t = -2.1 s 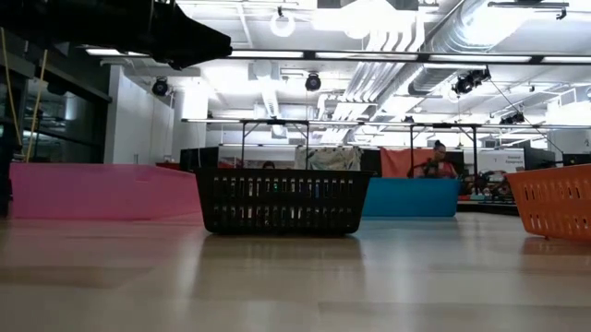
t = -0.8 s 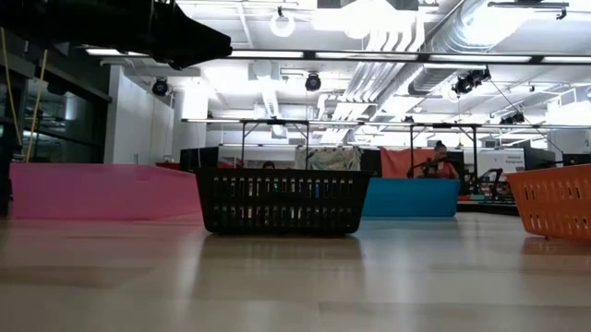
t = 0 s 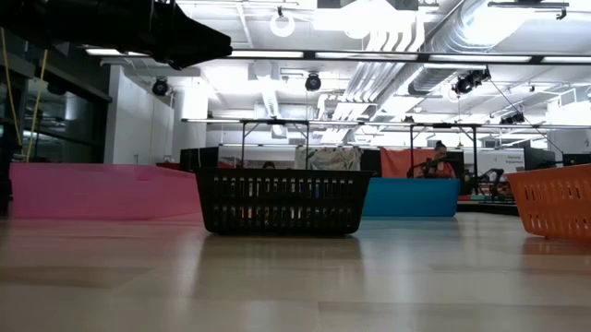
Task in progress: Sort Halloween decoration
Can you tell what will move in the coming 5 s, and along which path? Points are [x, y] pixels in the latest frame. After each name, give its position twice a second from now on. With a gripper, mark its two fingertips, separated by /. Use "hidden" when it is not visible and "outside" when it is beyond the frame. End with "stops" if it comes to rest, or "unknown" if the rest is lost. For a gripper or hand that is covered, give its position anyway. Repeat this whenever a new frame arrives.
small white toy bone: hidden hidden [404, 217] [259, 240] [156, 235] hidden hidden hidden hidden hidden hidden
robot's left gripper: [232, 49]/[231, 41] [232, 49]/[231, 41] [230, 62]/[228, 54] [219, 61]/[217, 49] [203, 65]/[196, 46] [104, 154]/[97, 127] [51, 233]/[48, 236] [20, 239]/[20, 246] [10, 235]/[12, 241] outside outside
robot's right gripper: outside outside [417, 188]/[417, 188] [409, 189]/[409, 189] [332, 145]/[332, 145] [322, 169]/[322, 169] stops

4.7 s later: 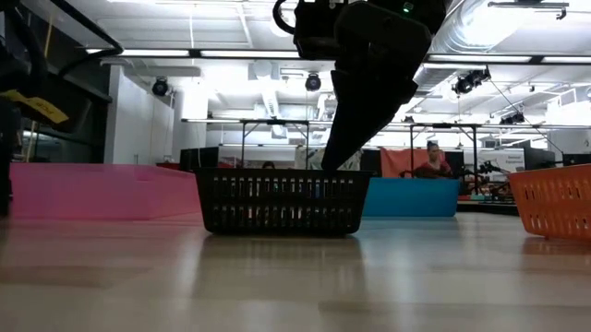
small white toy bone: hidden hidden hidden hidden hidden [141, 83] [194, 78] [230, 59] [233, 56] [241, 72] [239, 94]
robot's left gripper: outside outside outside outside [78, 134]/[78, 134] [146, 64]/[146, 64] [201, 74]/[201, 74] [235, 53]/[235, 53] [236, 50]/[236, 50] [247, 77]/[247, 77] [240, 96]/[240, 96]
robot's right gripper: [326, 171]/[326, 171] [326, 171]/[326, 171] [327, 171]/[327, 171] [327, 171]/[327, 171] [315, 164]/[315, 164] [337, 137]/[337, 137] [383, 127]/[383, 127] [437, 141]/[437, 141] [414, 137]/[414, 137] [371, 113]/[371, 113] [371, 124]/[371, 124]

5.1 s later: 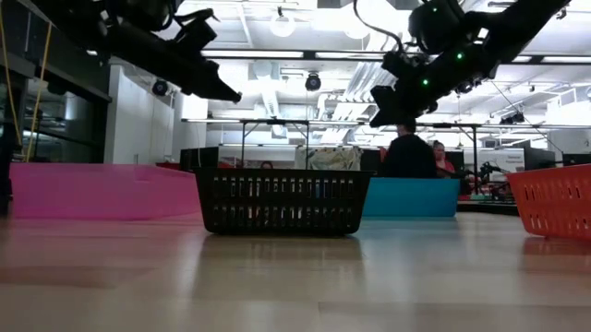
small white toy bone: [237, 98] [235, 103] [241, 101] [296, 110] [349, 140] [351, 149] hidden hidden hidden hidden hidden
robot's left gripper: [239, 98]/[239, 98] [237, 103]/[237, 103] [242, 102]/[242, 102] [295, 104]/[295, 104] [352, 142]/[352, 142] [346, 145]/[352, 142] [291, 73]/[296, 61] [189, 56]/[191, 34] [105, 98]/[92, 80] [139, 97]/[133, 86] [158, 71]/[152, 52]
robot's right gripper: [370, 125]/[370, 125] [354, 89]/[354, 90] [348, 76]/[348, 76] [349, 71]/[349, 71] [350, 66]/[350, 66] [350, 65]/[350, 65] [351, 57]/[351, 57] [342, 50]/[342, 50] [328, 18]/[328, 18] [329, 61]/[329, 61] [335, 75]/[335, 75]

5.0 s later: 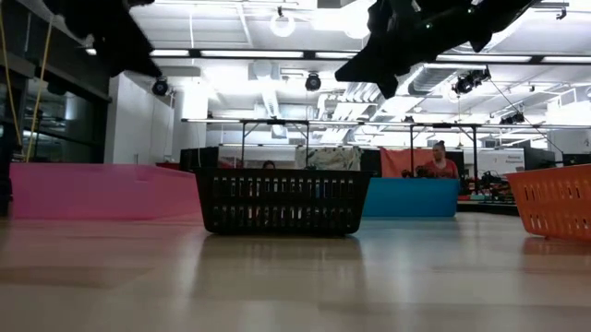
robot's left gripper: [158, 71]/[152, 52] [119, 61]/[109, 29] outside outside outside outside outside outside outside outside outside
robot's right gripper: [335, 75]/[335, 75] [338, 63]/[338, 63] [339, 50]/[339, 50] [360, 8]/[360, 8] stops

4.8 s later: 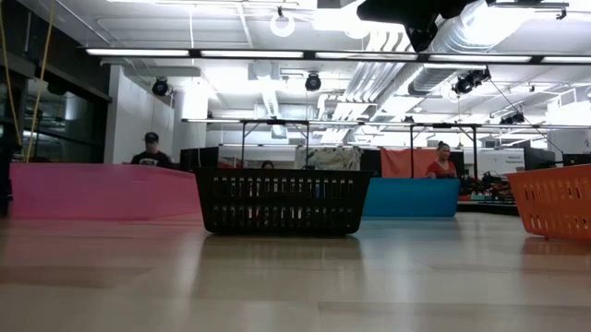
robot's left gripper: outside outside outside outside outside [61, 119]/[61, 119] [284, 87]/[284, 87] [325, 114]/[325, 114] [360, 142]/[360, 142] [361, 155]/[363, 154] [356, 155]/[365, 153]
robot's right gripper: [359, 11]/[359, 11] [359, 11]/[359, 11] [359, 10]/[359, 10] [359, 11]/[359, 11] [359, 11]/[359, 11] [359, 10]/[359, 11] [361, 15]/[361, 15] outside stops

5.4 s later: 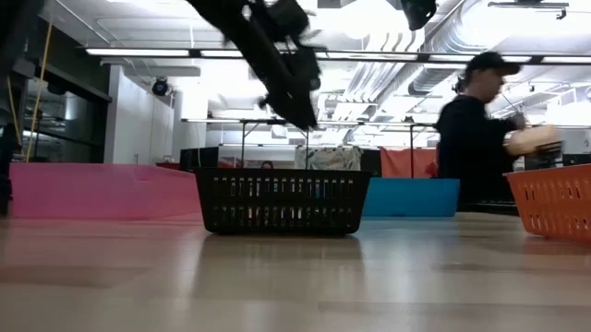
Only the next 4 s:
robot's left gripper: [306, 127]/[314, 125] [236, 37]/[234, 22] outside outside outside stops

